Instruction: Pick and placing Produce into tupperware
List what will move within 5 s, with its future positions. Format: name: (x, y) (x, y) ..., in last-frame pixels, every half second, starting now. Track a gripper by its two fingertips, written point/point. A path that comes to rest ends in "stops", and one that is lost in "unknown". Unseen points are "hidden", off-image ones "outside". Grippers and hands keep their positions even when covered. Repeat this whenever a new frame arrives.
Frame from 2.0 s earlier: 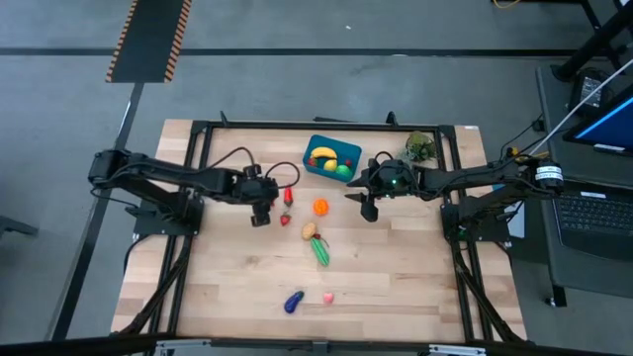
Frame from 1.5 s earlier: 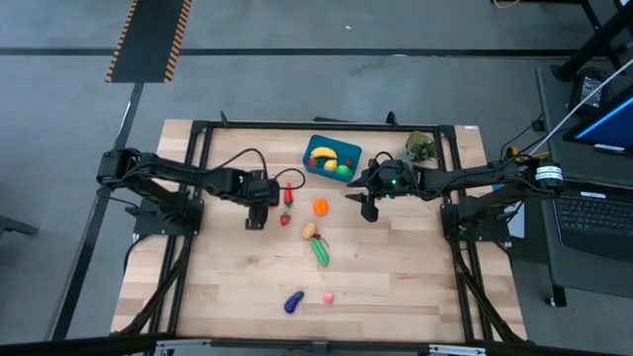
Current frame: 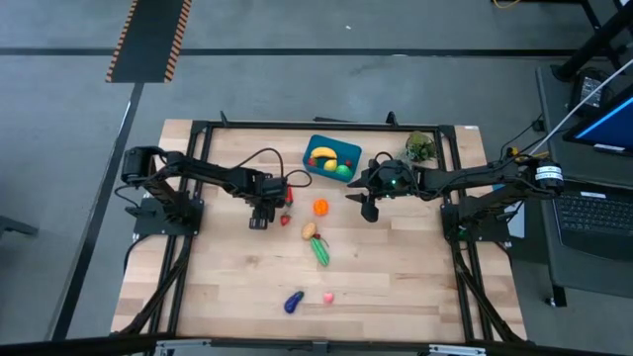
robot's left gripper: (269, 203)/(268, 213) (270, 202)/(269, 210) (270, 199)/(269, 206) (269, 185)/(269, 194) (276, 187)/(276, 195) (281, 187)/(281, 196) (279, 192)/(278, 201) (278, 189)/(277, 198) (277, 174)/(278, 183) (278, 183)/(279, 192) (279, 195)/(278, 204)

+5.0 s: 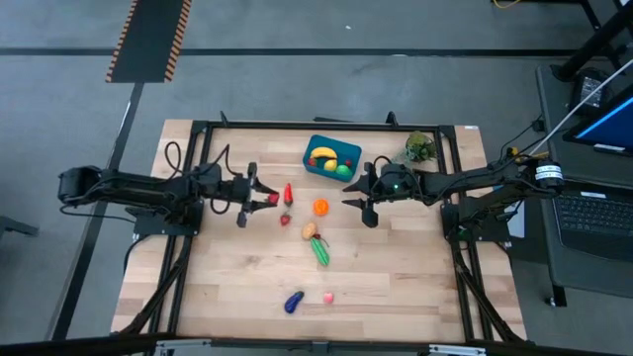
red strawberry: (273, 198) (292, 183) (311, 168) (329, 153) (328, 150) (324, 149) (321, 151) (321, 156) stops
robot's left gripper: (279, 195)/(278, 204) (296, 180)/(295, 188) (319, 163)/(317, 171) (333, 153)/(332, 160) (331, 148)/(330, 155) (324, 149)/(324, 155) (323, 150)/(322, 158) (323, 150)/(323, 158) (321, 149)/(321, 156) (322, 147)/(322, 154) (303, 168)/(301, 175)
robot's right gripper: (342, 202)/(343, 192) (338, 193)/(339, 182) (346, 172)/(349, 162) (359, 172)/(362, 161) (359, 172)/(362, 162) (359, 172)/(362, 162) (359, 173)/(362, 162) (360, 173)/(362, 163) (360, 174)/(362, 163) (361, 176)/(363, 166) (359, 184)/(361, 173)

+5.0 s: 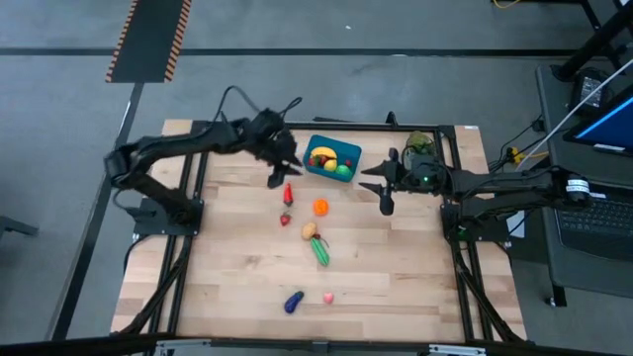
robot's left gripper: (303, 168)/(301, 175) (283, 191)/(282, 197) (269, 198)/(268, 204) (267, 198)/(266, 205) stops
robot's right gripper: (359, 184)/(361, 173) (359, 185)/(361, 176) (351, 211)/(351, 200) (347, 209)/(348, 192) (338, 212)/(339, 192) (327, 217)/(326, 198) (321, 220)/(319, 201) stops

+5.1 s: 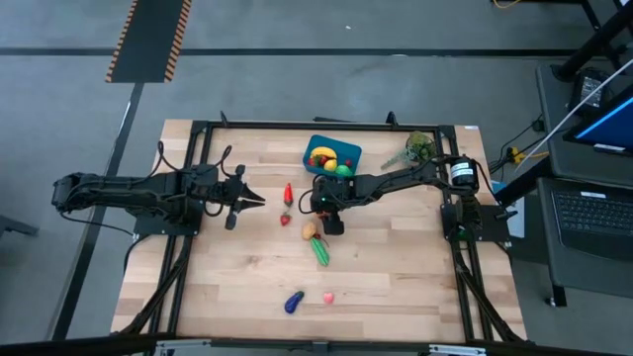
orange fruit: (320, 207) (320, 207) (323, 202) (333, 191) (350, 184) (352, 180) (355, 177) (359, 168) (365, 160) (359, 158) (351, 156)
robot's right gripper: (320, 218)/(319, 203) (319, 217)/(319, 204) (319, 211)/(319, 198) (328, 198)/(330, 184) (346, 191)/(350, 178) (346, 186)/(350, 172) (348, 183)/(353, 170) (349, 179)/(354, 166) (357, 163)/(367, 152) (350, 165)/(359, 154) (347, 163)/(352, 150)

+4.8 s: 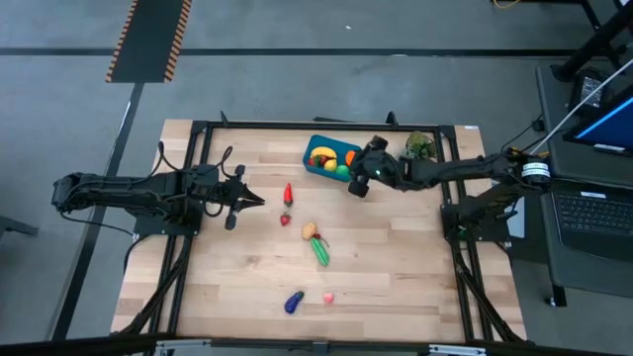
robot's right gripper: (347, 165)/(353, 152) (348, 160)/(352, 147) (344, 157)/(347, 145) (342, 158)/(346, 147) (342, 159)/(345, 148) (343, 159)/(347, 149) (343, 160)/(348, 149) (345, 161)/(349, 152) (339, 158)/(342, 148) (344, 165)/(348, 153) (365, 175)/(368, 163)

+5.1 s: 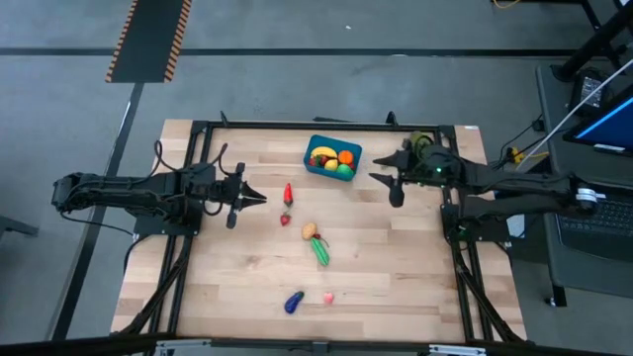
robot's left gripper: (267, 199)/(267, 201) (270, 202)/(269, 209) (273, 199)/(272, 214) (274, 204)/(273, 218) (283, 205)/(284, 219) (285, 212)/(289, 224) stops
robot's right gripper: (369, 175)/(372, 163) (371, 188)/(373, 176) stops

